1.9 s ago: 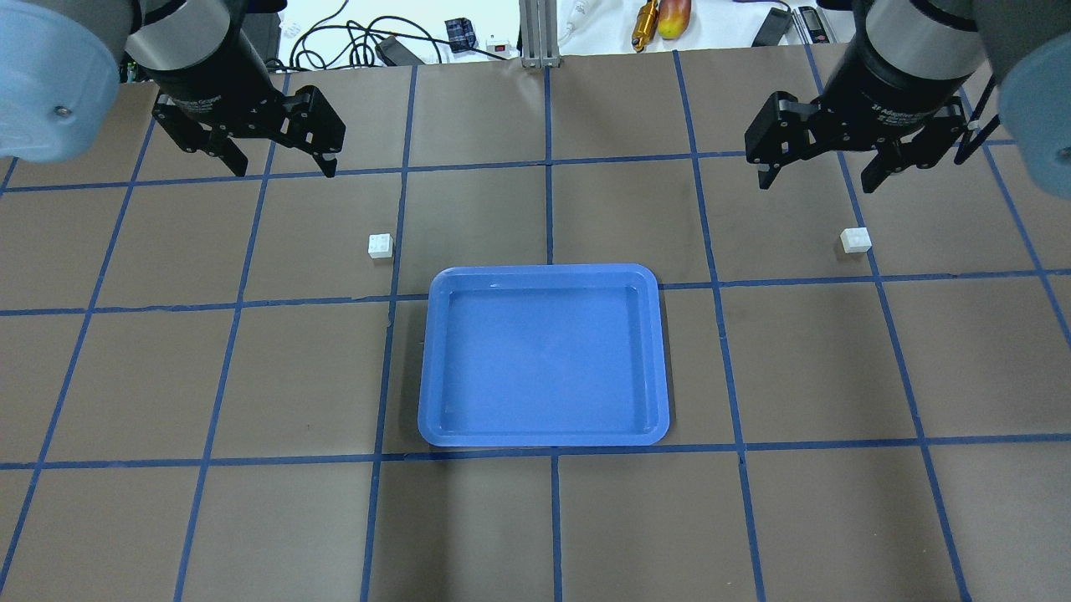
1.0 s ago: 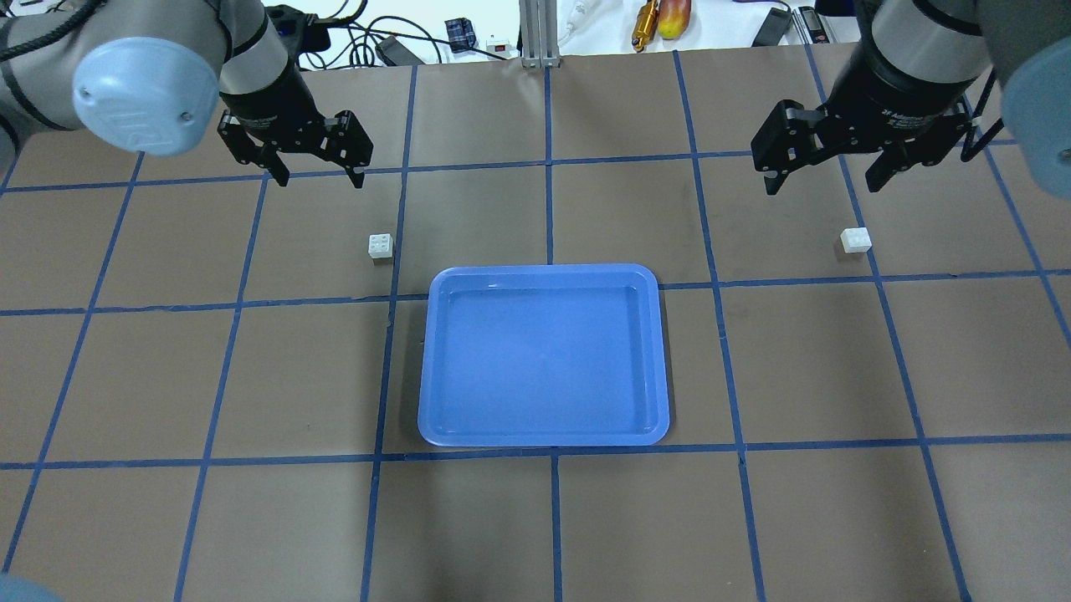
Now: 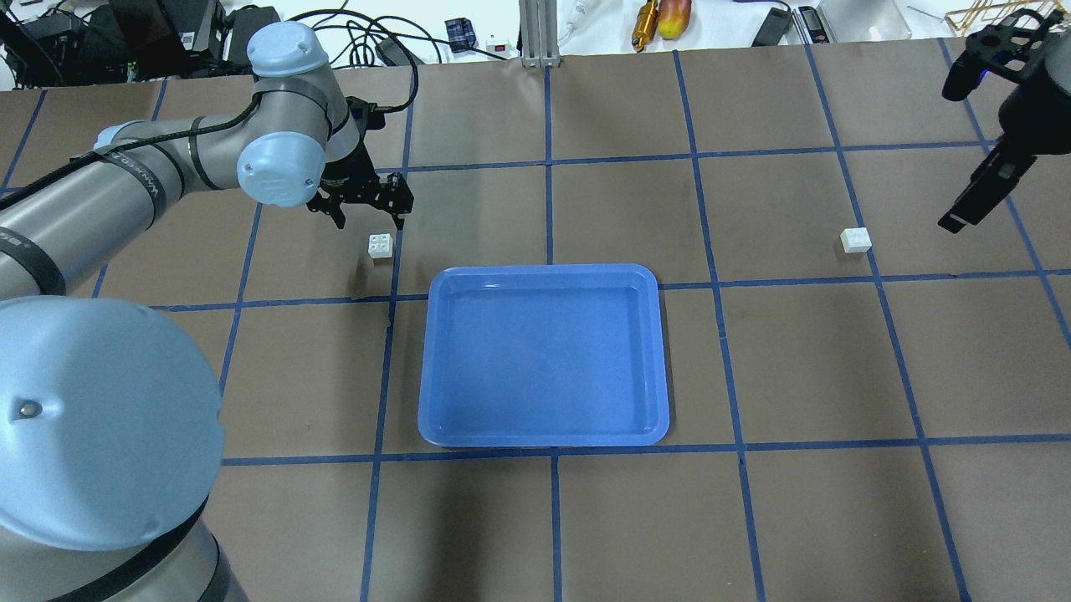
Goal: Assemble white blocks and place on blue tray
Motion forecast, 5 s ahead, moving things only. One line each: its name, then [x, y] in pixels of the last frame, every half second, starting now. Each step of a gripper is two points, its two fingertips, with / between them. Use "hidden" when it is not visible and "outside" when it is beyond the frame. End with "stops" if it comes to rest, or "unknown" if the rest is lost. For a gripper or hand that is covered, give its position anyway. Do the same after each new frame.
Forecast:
small white block: [380, 246] [380, 239] [380, 233] [388, 229] [478, 257] [549, 324] [548, 341] stops
small white block: [855, 241] [855, 241] [855, 241] [855, 241] [855, 241] [855, 241] [855, 241] [855, 239] [805, 254] [729, 280] [642, 315]
robot's left gripper: [343, 224]/[397, 225] [349, 237]/[400, 237] [367, 248]/[390, 247] [377, 232]/[398, 232] [481, 265]/[505, 262] [536, 331]/[560, 328] [536, 346]/[559, 343] [531, 352]/[563, 348] [512, 321]/[569, 314] [431, 262]/[496, 255] [321, 217]/[393, 214]
robot's right gripper: [946, 226]/[980, 179] [936, 227]/[955, 182] [898, 238]/[905, 192] [881, 253]/[879, 205] [871, 265]/[869, 217] [861, 267]/[860, 223] [858, 261]/[857, 230] [855, 248]/[854, 229] [809, 250]/[806, 230] [734, 293]/[727, 272] [645, 330]/[638, 308]

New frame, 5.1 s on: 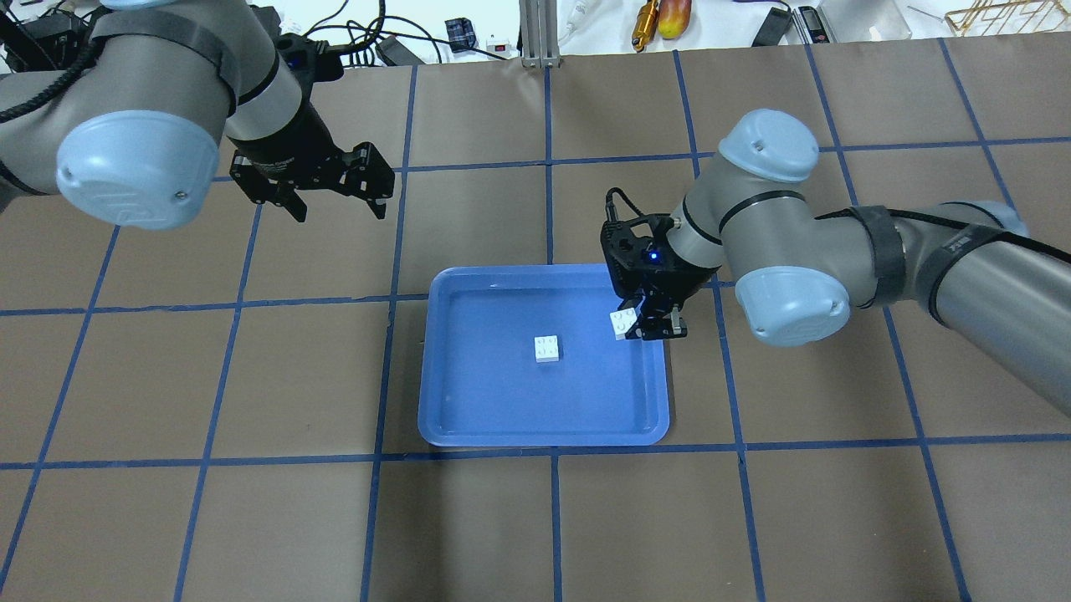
small white block: [624, 323] [587, 331] [577, 335] [574, 337] [573, 344] [571, 350] stops
robot's left gripper: [309, 216]/[381, 213] [321, 228]/[393, 226] [327, 229]/[398, 228] [326, 223]/[397, 222] [322, 218]/[394, 217] [320, 216]/[392, 215] [320, 210]/[392, 209] stops
robot's right gripper: [630, 335]/[623, 313] [588, 345]/[585, 323] [580, 348]/[578, 326] [579, 351]/[577, 329] [579, 360]/[578, 339] [575, 361]/[574, 339] [571, 360]/[570, 339] [569, 361]/[568, 339] [568, 368]/[569, 317] [573, 324]/[577, 265] [594, 271]/[602, 209]

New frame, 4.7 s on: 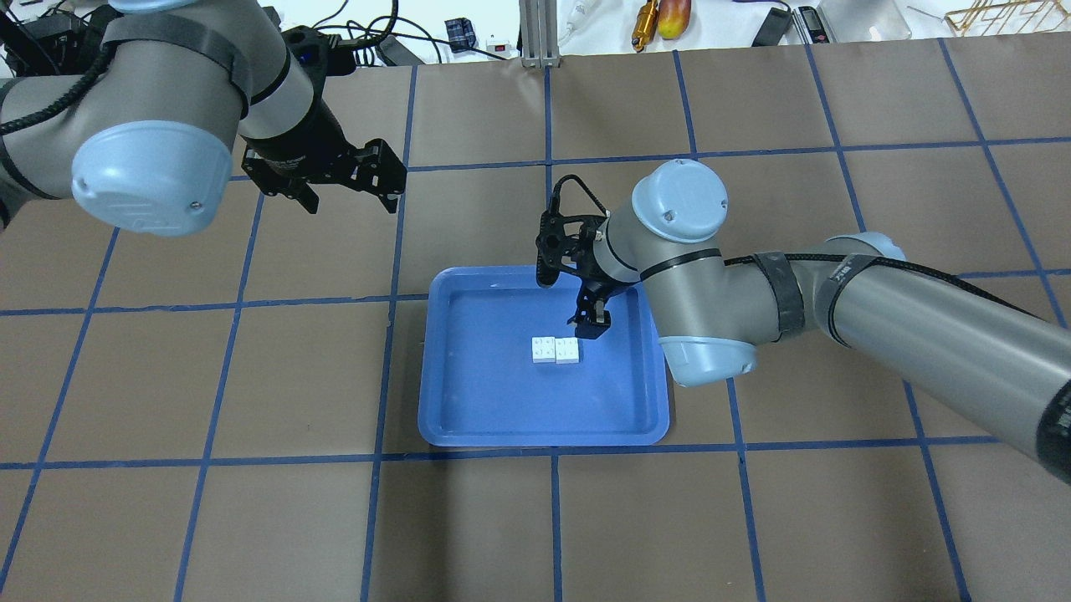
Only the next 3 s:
robot's left gripper: [318, 207]/[391, 206] [319, 206]/[391, 205] [318, 202]/[391, 202] [308, 199]/[383, 199] [304, 193]/[379, 193] stops
robot's right gripper: [577, 308]/[582, 249] [612, 245]/[622, 182] [674, 221]/[698, 158] [715, 230]/[770, 176] [783, 201]/[865, 165] [785, 157]/[882, 145] [781, 145]/[877, 137]

